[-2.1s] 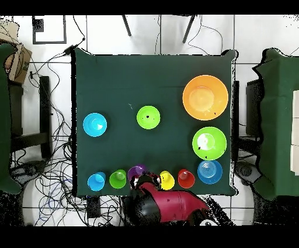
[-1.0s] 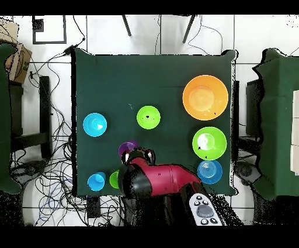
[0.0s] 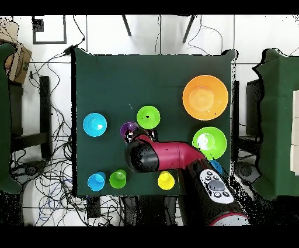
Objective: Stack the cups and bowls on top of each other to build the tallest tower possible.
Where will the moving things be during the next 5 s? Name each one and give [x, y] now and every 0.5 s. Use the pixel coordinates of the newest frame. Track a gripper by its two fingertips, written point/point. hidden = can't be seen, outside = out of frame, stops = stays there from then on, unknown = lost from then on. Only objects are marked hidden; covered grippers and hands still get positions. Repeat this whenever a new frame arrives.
purple cup: [129, 131] [128, 129] [130, 125] [137, 118] [140, 117] [141, 117] [141, 117] [140, 117] [142, 117] [143, 118] [146, 119]
gripper: [140, 128]/[140, 128] [138, 127]/[138, 127] [142, 124]/[142, 124] [150, 117]/[150, 117] [154, 114]/[154, 114] [155, 117]/[155, 117] [153, 116]/[153, 116] [152, 114]/[152, 114] [153, 115]/[153, 115] [153, 116]/[153, 116] [156, 117]/[156, 117]

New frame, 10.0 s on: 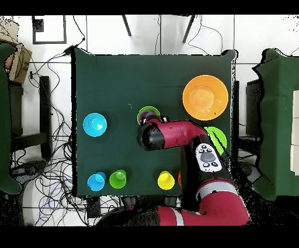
gripper: [156, 116]/[156, 116] [156, 118]/[156, 118] [156, 117]/[156, 117] [156, 118]/[156, 118] [151, 120]/[160, 119] [151, 122]/[159, 121] [151, 124]/[160, 123] [150, 122]/[159, 121] [150, 119]/[159, 119] [147, 123]/[156, 123] [136, 129]/[146, 128]

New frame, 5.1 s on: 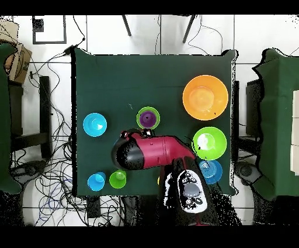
gripper: [136, 130]/[146, 129] [141, 129]/[150, 129] [141, 129]/[150, 129] [141, 130]/[150, 129] [140, 134]/[150, 133] [143, 134]/[153, 134] [145, 134]/[155, 134] [148, 133]/[157, 133] [148, 130]/[158, 130] [150, 124]/[160, 124] [149, 114]/[159, 115]

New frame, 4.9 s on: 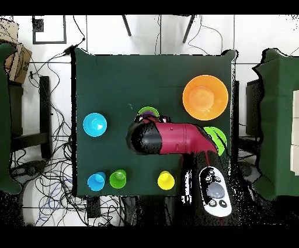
gripper: [150, 116]/[160, 117] [141, 111]/[151, 111] [134, 113]/[145, 114] [143, 115]/[153, 117] [143, 119]/[153, 120] [140, 116]/[150, 118] [142, 113]/[153, 116] [164, 93]/[174, 96] [174, 84]/[183, 88] [167, 83]/[177, 86] [166, 82]/[177, 85]

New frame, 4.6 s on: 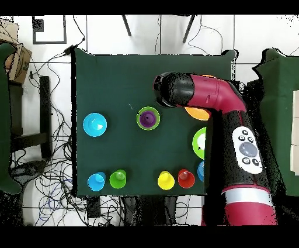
gripper: [165, 83]/[175, 86] [167, 82]/[178, 85] [172, 85]/[182, 88] [167, 90]/[177, 92] [165, 100]/[175, 101] [172, 108]/[182, 109] [173, 108]/[183, 109] [172, 110]/[182, 111] [178, 118]/[188, 119] [184, 125]/[194, 126] [185, 127]/[195, 127]

